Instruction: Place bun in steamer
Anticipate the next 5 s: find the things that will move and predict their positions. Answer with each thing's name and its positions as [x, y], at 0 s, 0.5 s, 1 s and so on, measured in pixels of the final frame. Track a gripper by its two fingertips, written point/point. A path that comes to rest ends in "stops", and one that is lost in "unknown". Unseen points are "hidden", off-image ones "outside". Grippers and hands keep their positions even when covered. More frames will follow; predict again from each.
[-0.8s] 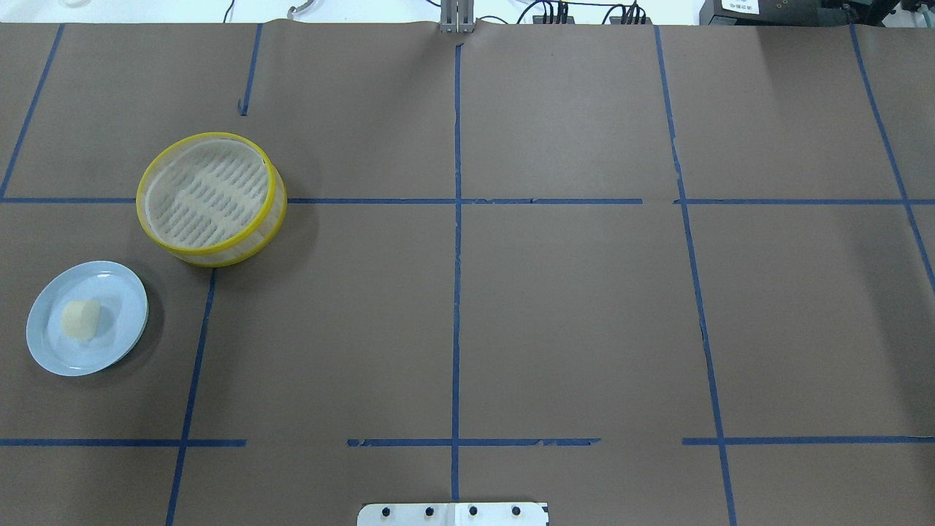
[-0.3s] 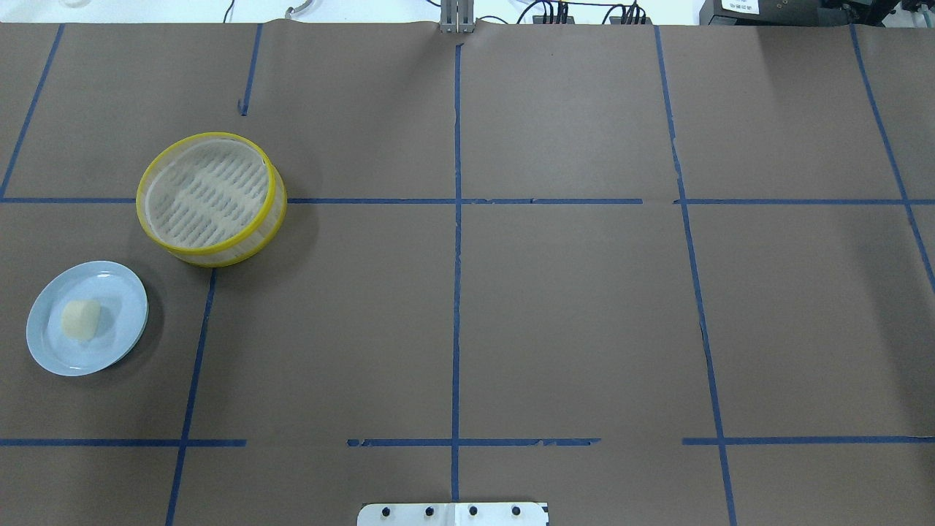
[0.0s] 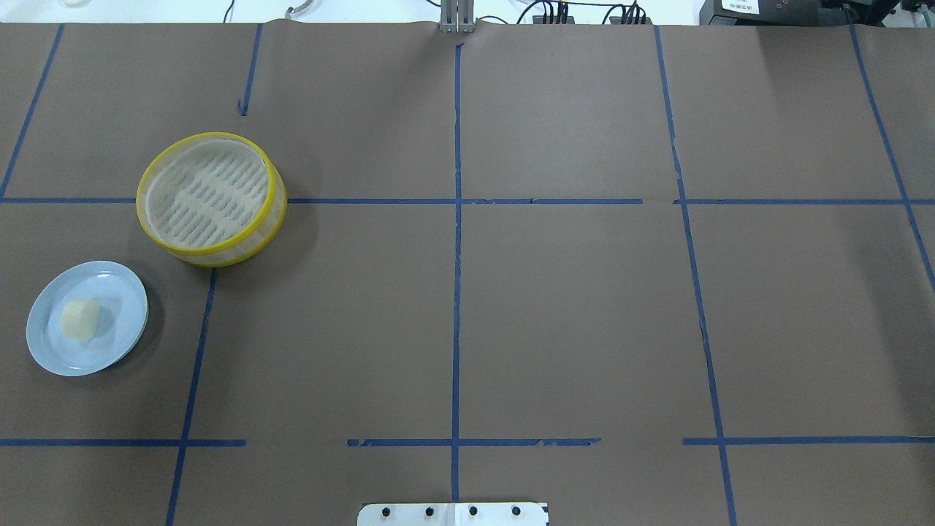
white bun: [80, 319] [80, 319] [80, 319] [80, 319] [80, 319] [79, 320] [79, 321] [88, 311] [120, 251] [164, 184] [195, 186]
robot's left gripper: outside outside [15, 261]/[69, 259] [54, 299]/[105, 298] [60, 311]/[107, 311] [64, 316]/[104, 317] [78, 320]/[97, 320] [89, 313]/[102, 313] [102, 253]/[116, 253] [166, 180]/[181, 180] [196, 185]/[210, 185]

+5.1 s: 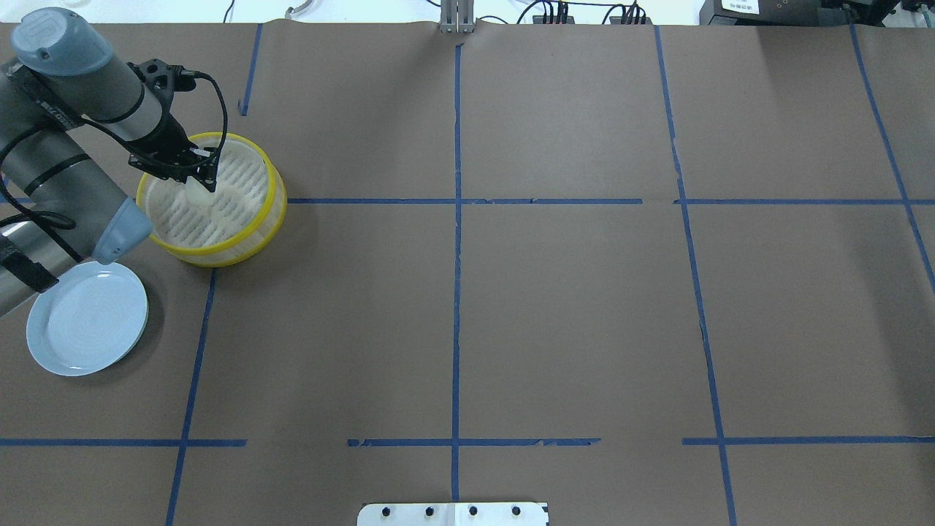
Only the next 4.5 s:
robot's left gripper: [198, 187]/[212, 188] [210, 201]/[226, 202] [201, 196]/[237, 197] [164, 149]/[216, 149] [44, 126]/[100, 133] outside outside outside outside outside

